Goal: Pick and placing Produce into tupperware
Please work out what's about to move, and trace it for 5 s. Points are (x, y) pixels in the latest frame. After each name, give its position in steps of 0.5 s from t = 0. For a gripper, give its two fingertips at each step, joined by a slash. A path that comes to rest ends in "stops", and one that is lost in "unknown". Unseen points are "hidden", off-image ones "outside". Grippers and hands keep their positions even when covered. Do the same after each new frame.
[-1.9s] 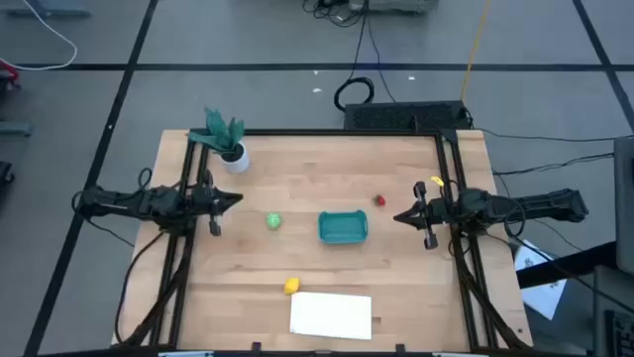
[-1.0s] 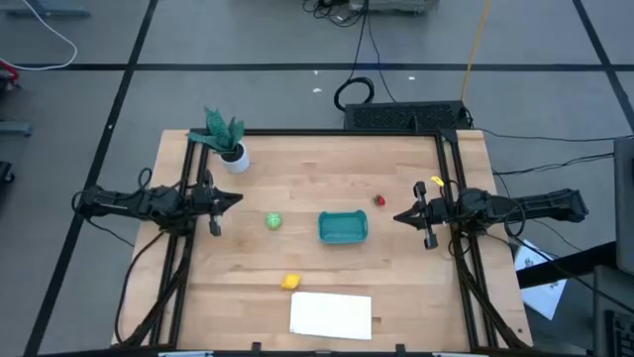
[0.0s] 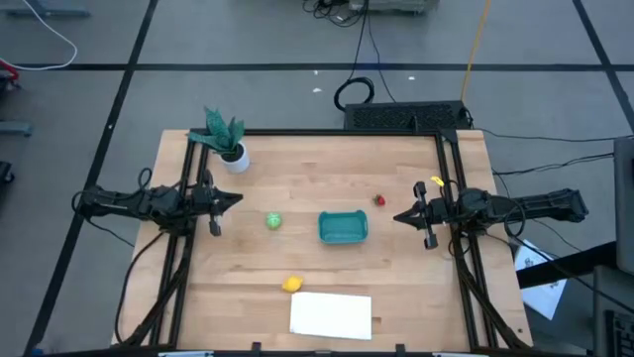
robot's left gripper: (243, 196)/(243, 198) (243, 196)/(243, 198) (243, 196)/(243, 198) (242, 194)/(242, 195) (240, 191)/(241, 193) (239, 188)/(240, 189) (235, 168)/(236, 170) (244, 161)/(245, 163) (264, 178)/(265, 180) (270, 192)/(271, 198) (271, 191)/(273, 211)

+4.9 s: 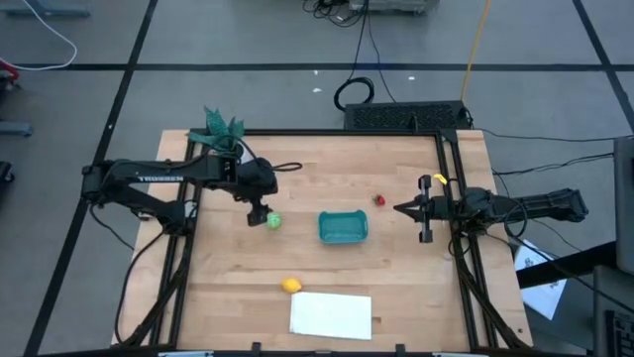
green toy cabbage: (273, 220) (273, 220) (273, 220) (273, 220) (273, 220) (273, 220) (273, 220) (274, 219) (278, 218) (281, 209) (280, 196)
robot's left gripper: (270, 192)/(272, 211) (273, 201)/(275, 220) (276, 207)/(277, 227) (275, 208)/(275, 228) (273, 210)/(274, 229) (274, 212)/(273, 231) (274, 213)/(273, 231) (274, 216)/(273, 228) (280, 214)/(279, 227) (286, 209)/(284, 223) (285, 188)/(283, 204)

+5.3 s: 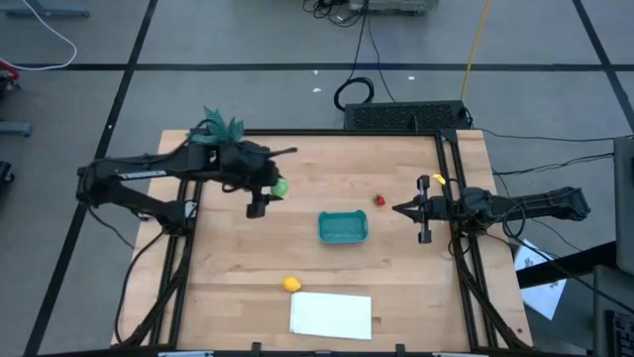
green toy cabbage: (279, 187) (292, 186) (309, 185) (319, 190) (326, 200) (333, 210) (339, 215) (341, 217) (339, 220) stops
robot's left gripper: (285, 180)/(283, 197) (298, 178)/(298, 194) (315, 182)/(315, 197) (329, 181)/(326, 195) (340, 192)/(336, 205) (338, 208)/(330, 220) (350, 209)/(343, 222) (344, 217)/(335, 229) stops

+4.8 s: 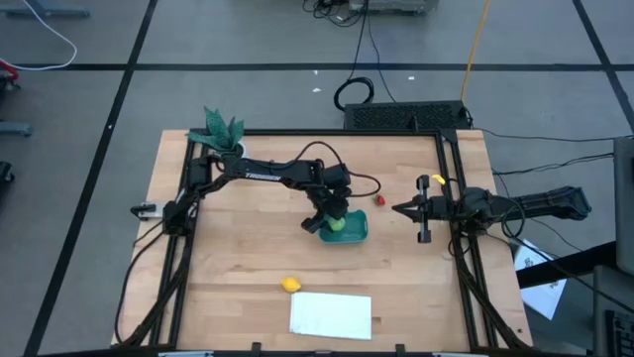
robot's left gripper: (343, 221)/(332, 232) (344, 223)/(333, 234) (342, 224)/(333, 234) (342, 223)/(333, 234) (340, 224)/(331, 234) (341, 223)/(332, 233) (341, 222)/(330, 235) (344, 217)/(334, 230) (342, 206)/(334, 219) (337, 205)/(337, 206) (335, 189)/(335, 189)

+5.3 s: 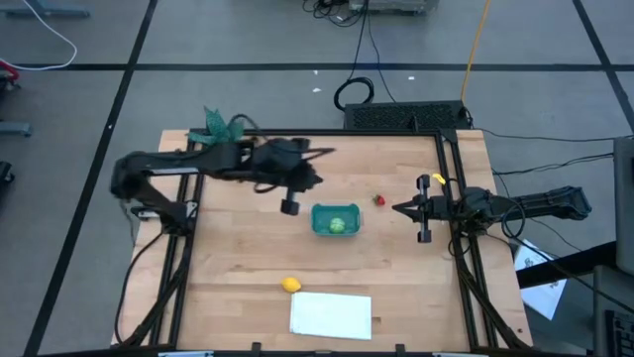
robot's left gripper: (320, 180)/(320, 180) (314, 190)/(314, 190) (290, 186)/(290, 186) (267, 186)/(267, 186) (259, 190)/(259, 190) (257, 195)/(257, 195) stops
robot's right gripper: (393, 206)/(393, 206) (393, 206)/(393, 206) (393, 206)/(393, 206) (393, 206)/(393, 206) (393, 207)/(393, 207) (392, 203)/(392, 203) (388, 186)/(388, 186) (385, 177)/(385, 177) (379, 182)/(379, 182) (381, 187)/(382, 186) (378, 194)/(384, 183)

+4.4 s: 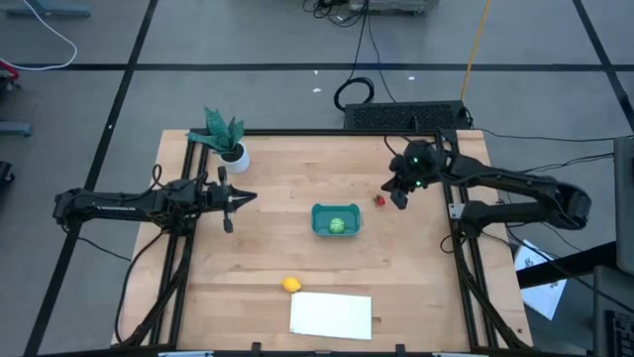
robot's right gripper: (382, 187)/(382, 187) (379, 193)/(383, 184) (379, 201)/(382, 184) stops

